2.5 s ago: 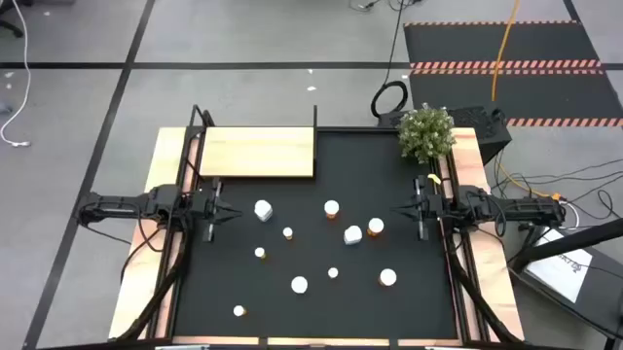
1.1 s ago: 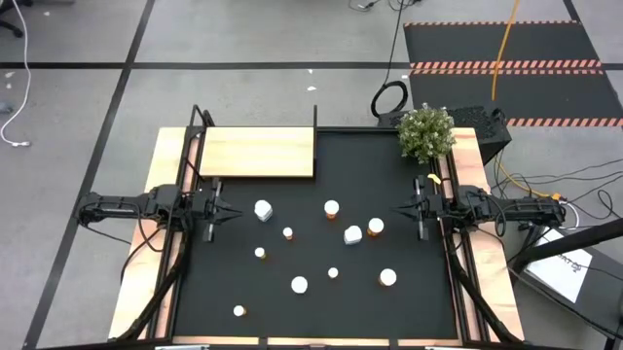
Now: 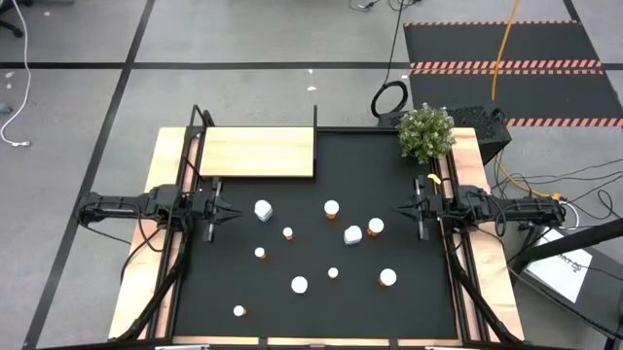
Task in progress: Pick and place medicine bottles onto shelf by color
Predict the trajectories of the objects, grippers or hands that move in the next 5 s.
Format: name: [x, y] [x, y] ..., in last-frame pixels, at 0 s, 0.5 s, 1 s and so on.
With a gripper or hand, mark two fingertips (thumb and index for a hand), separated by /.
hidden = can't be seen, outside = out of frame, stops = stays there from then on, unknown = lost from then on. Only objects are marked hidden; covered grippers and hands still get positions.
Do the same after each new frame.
left gripper: [242, 214]/[242, 212] [242, 214]/[242, 212] [243, 212]/[243, 210] [243, 212]/[243, 210] [242, 204]/[242, 202] [254, 196]/[254, 194] [260, 193]/[260, 189] [257, 191]/[257, 188] [256, 196]/[256, 191] [254, 206]/[257, 197] [256, 213]/[260, 198]
right gripper: [391, 209]/[391, 207] [391, 209]/[391, 207] [391, 209]/[391, 207] [391, 209]/[391, 207] [391, 209]/[391, 207] [390, 208]/[390, 206] [389, 204]/[389, 202] [389, 197]/[389, 195] [384, 194]/[384, 192] [371, 196]/[371, 194] [366, 197]/[366, 195]

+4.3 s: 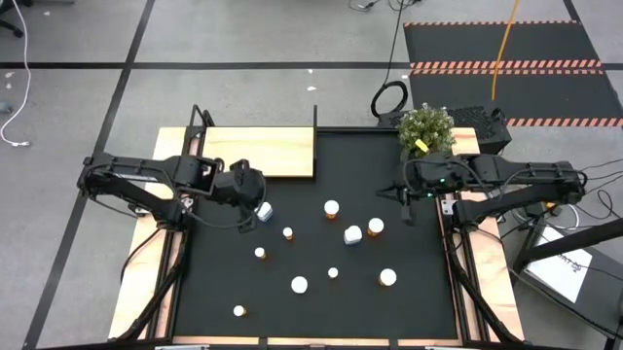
white square medicine bottle: [263, 211] [263, 211] hidden hidden hidden hidden hidden hidden hidden hidden [238, 116]
left gripper: [255, 203]/[257, 196] [253, 211]/[257, 197] [261, 216]/[265, 199] [262, 218]/[266, 202] [261, 217]/[265, 203] [261, 212]/[265, 200] [260, 192]/[262, 179] [250, 158]/[249, 145] [238, 126]/[233, 114] [239, 113]/[232, 101] [243, 114]/[234, 104]
right gripper: [375, 194]/[375, 193] [366, 198]/[366, 196] [365, 194]/[365, 193] [363, 193]/[363, 192] [363, 193]/[363, 192] [363, 193]/[363, 192] [363, 193]/[363, 192] [362, 194]/[362, 192] [359, 192]/[359, 190] [357, 185]/[357, 183] [356, 184]/[356, 182]
human left hand: outside outside outside outside outside outside outside outside outside [177, 340]/[184, 326] [178, 326]/[186, 312]

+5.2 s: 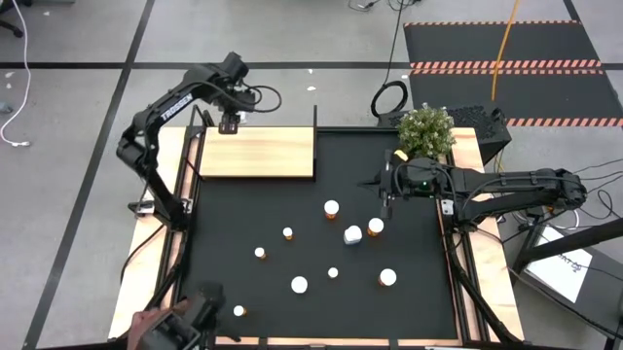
white square medicine bottle: [238, 116] [234, 119] [230, 121] stops
left gripper: [243, 117]/[234, 108] [239, 120]/[229, 111] [236, 122]/[225, 114] [231, 125]/[219, 118] [231, 125]/[219, 118] [231, 126]/[219, 118] [231, 126]/[220, 118] [232, 125]/[220, 118] [233, 125]/[221, 118] [236, 123]/[223, 116] [238, 124]/[224, 116]
human left hand: [179, 317]/[187, 302] [168, 312]/[173, 299] [158, 311]/[159, 300] [150, 313]/[146, 302] [150, 312]/[147, 302] [150, 312]/[147, 301] [151, 312]/[148, 301] [151, 312]/[149, 301] [153, 313]/[151, 302] [155, 312]/[154, 301] [160, 320]/[161, 309]

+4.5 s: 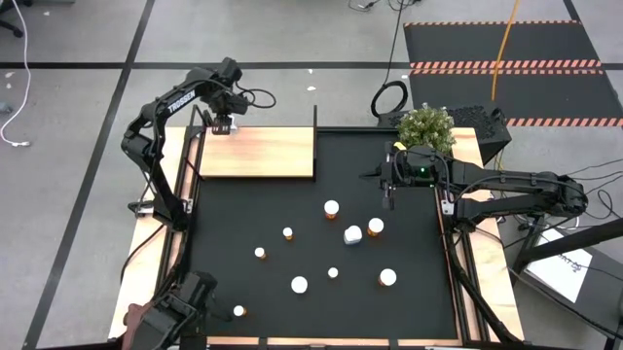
left gripper: [236, 123]/[223, 116] [238, 124]/[224, 116] [241, 125]/[224, 116] [240, 126]/[222, 116] [240, 126]/[221, 118] [239, 125]/[220, 117] [239, 125]/[220, 117] [244, 120]/[225, 112] [248, 115]/[231, 111] [243, 115]/[226, 112] [239, 116]/[222, 115]
human left hand: [155, 312]/[154, 301] [160, 320]/[161, 309] [166, 329]/[168, 316] [166, 332]/[169, 319] [167, 330]/[172, 317] [172, 324]/[182, 304] [172, 324]/[182, 304] [183, 330]/[187, 311] [189, 336]/[193, 319] [179, 329]/[185, 310] outside

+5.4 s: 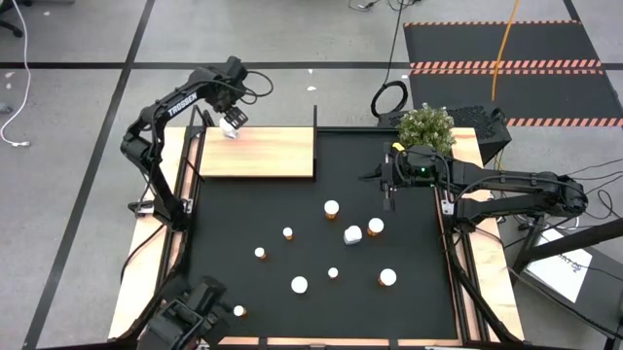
left gripper: [236, 117]/[219, 118] [233, 117]/[216, 118] [235, 123]/[219, 124] [237, 130]/[220, 132] [234, 130]/[219, 132] [232, 130]/[217, 131] [233, 133]/[218, 134] [230, 131]/[215, 132] [239, 142]/[225, 140] [253, 158]/[243, 149] [270, 178]/[267, 162]
right gripper: [358, 179]/[358, 177] [358, 179]/[358, 177] [358, 179]/[358, 177] [358, 179]/[358, 177] [358, 179]/[358, 177] [358, 179]/[358, 177] [358, 179]/[358, 177] [358, 180]/[358, 177] [358, 185]/[358, 180] [356, 205]/[353, 194] [352, 231]/[347, 214]

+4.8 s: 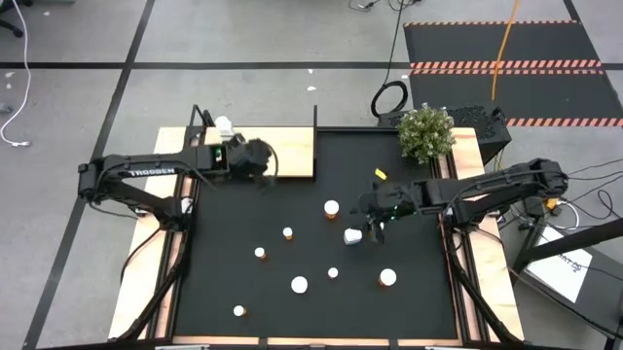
white square medicine bottle: [352, 235] [352, 235] [352, 235] [351, 235] [342, 246] [338, 256] [339, 257] [337, 259] [337, 257] [337, 249] [337, 230]
left gripper: [266, 172]/[261, 157] [276, 186]/[275, 171] [285, 200]/[290, 186] [294, 211]/[300, 195] [311, 220]/[312, 203] [319, 222]/[316, 205] [318, 223]/[315, 205] [318, 223]/[315, 205] [316, 227]/[313, 208] [313, 235]/[311, 215] [311, 250]/[312, 228]
right gripper: [351, 228]/[348, 212] [352, 234]/[347, 218] [352, 240]/[347, 223] [352, 241]/[346, 224] [344, 233]/[339, 216] [346, 244]/[339, 228] [346, 261]/[335, 247] [344, 262]/[332, 251] [344, 259]/[332, 249] [345, 251]/[334, 242] [348, 233]/[341, 221]

